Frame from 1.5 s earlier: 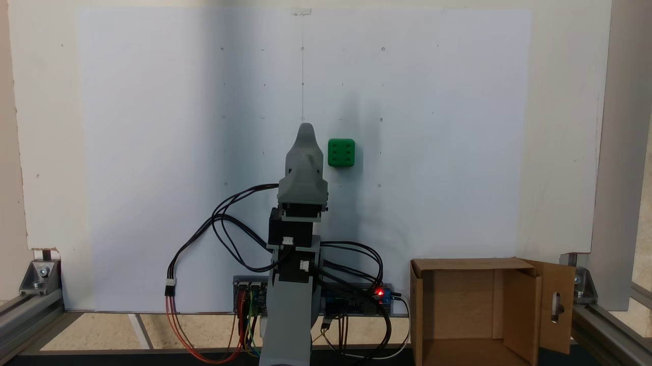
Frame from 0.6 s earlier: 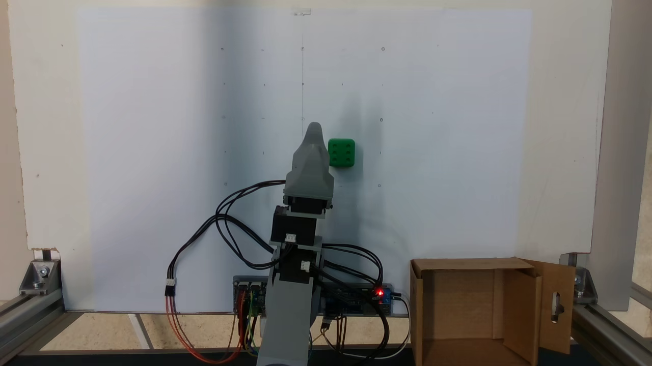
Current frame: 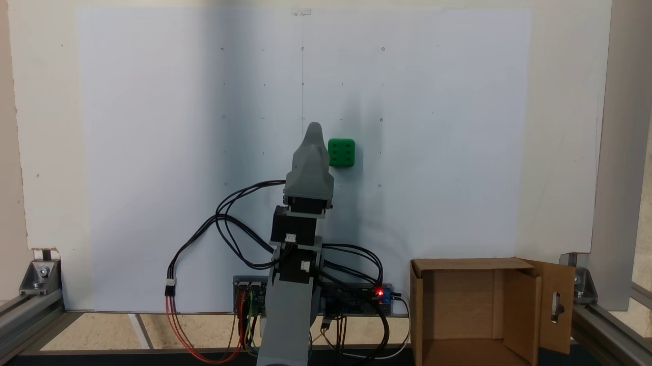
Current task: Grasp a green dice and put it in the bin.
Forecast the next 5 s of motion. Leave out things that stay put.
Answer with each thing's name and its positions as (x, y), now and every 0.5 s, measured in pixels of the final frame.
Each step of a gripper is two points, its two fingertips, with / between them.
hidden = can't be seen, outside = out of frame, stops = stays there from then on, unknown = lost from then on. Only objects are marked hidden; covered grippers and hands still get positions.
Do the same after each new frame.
gray robot gripper: (315, 123)/(314, 128) (316, 123)/(315, 128) (317, 122)/(316, 128) (325, 114)/(324, 122) (328, 124)/(326, 142) (333, 148)/(330, 182) (340, 149)/(336, 191) (346, 139)/(343, 185) (344, 127)/(341, 177) stops

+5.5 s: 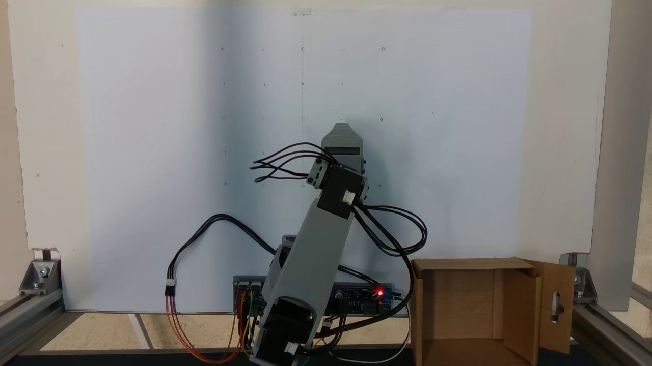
green dice: hidden hidden hidden hidden hidden (423, 223) (465, 280) (475, 301) (479, 293) stops
gray robot gripper: (342, 123)/(340, 171) (343, 130)/(341, 170) (344, 136)/(342, 169) (345, 141)/(343, 169) (350, 140)/(346, 170) (420, 196)/(399, 223) (482, 278)/(448, 285) (500, 308)/(463, 309) (522, 316)/(477, 313) (519, 138)/(477, 180) (301, 72)/(301, 104)

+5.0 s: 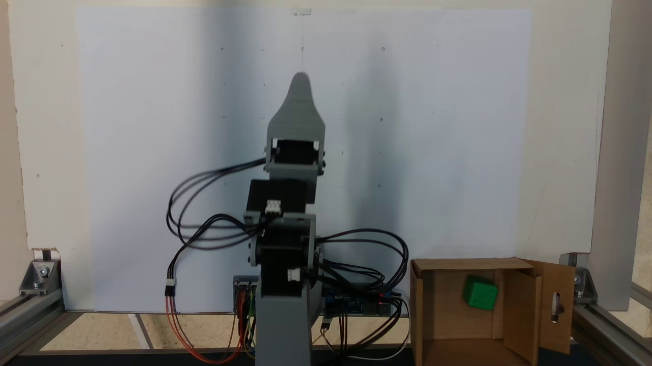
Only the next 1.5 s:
gray robot gripper: (301, 72)/(301, 104) (295, 89)/(295, 104) (303, 108)/(303, 114) (301, 123)/(301, 129)

